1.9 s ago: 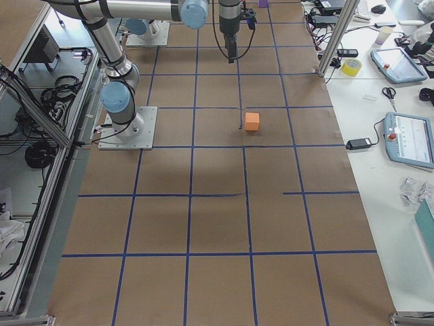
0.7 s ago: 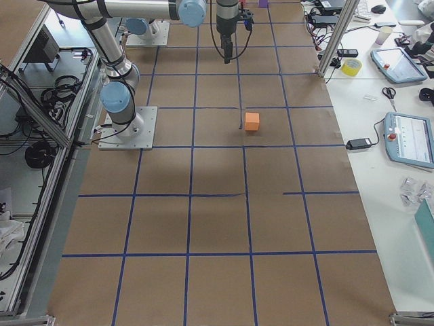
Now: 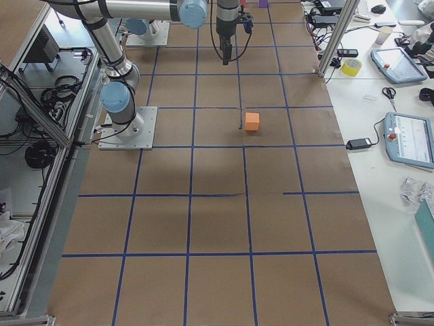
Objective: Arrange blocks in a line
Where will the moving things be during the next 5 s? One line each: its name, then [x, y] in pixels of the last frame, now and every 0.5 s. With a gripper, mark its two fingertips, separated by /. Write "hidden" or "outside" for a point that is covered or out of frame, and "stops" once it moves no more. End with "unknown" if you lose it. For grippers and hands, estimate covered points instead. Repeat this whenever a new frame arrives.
orange block: [252, 122] [252, 122] [252, 122] [252, 122] [252, 122] [252, 123] [253, 121] [254, 112] [256, 89] [257, 69] [253, 64]
robot's right gripper: [223, 51]/[226, 65] [233, 59]/[236, 73] [246, 81]/[248, 96] [257, 100]/[261, 114] [256, 109]/[260, 123] [252, 117]/[256, 131] [251, 122]/[253, 131] [255, 108]/[256, 116] [257, 79]/[257, 86] [257, 64]/[258, 71] [254, 63]/[254, 69]

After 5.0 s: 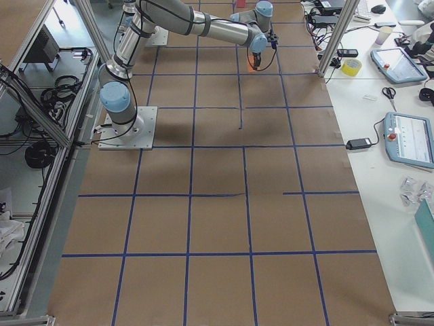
robot's left gripper: outside outside outside outside outside outside [246, 12]/[249, 21] [257, 30]/[258, 39] [260, 45]/[261, 55] [256, 54]/[258, 64] [252, 57]/[254, 67]
robot's right gripper: [254, 63]/[255, 70] [251, 63]/[252, 70] [253, 61]/[254, 69] [254, 53]/[255, 64] [258, 45]/[257, 56] [253, 42]/[252, 54] [237, 47]/[236, 59] [241, 43]/[240, 56] [236, 42]/[237, 55] stops

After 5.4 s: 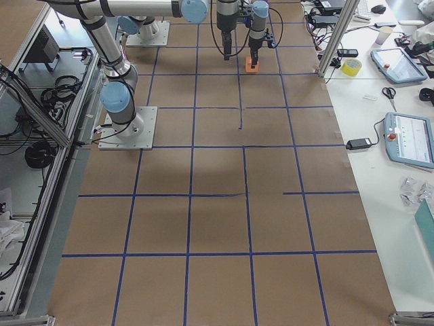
orange block: [252, 65] [256, 54] [260, 44] [261, 24] [260, 8] hidden hidden hidden [252, 1] stops
robot's left gripper: [252, 59]/[253, 68] [253, 59]/[254, 65] [259, 45]/[261, 51] [262, 25]/[263, 29] [258, 1]/[258, 6] outside outside outside outside outside/[253, 2] [252, 2]/[253, 5]

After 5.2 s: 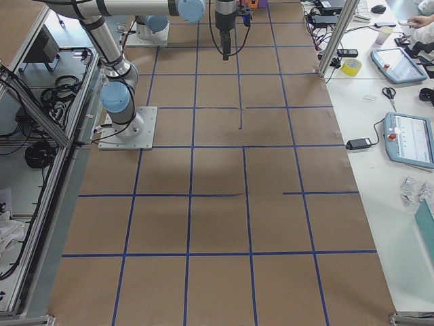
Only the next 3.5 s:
robot's left gripper: [252, 2]/[252, 6] [252, 1]/[253, 5] [252, 2]/[252, 5] outside/[252, 3] outside outside outside outside

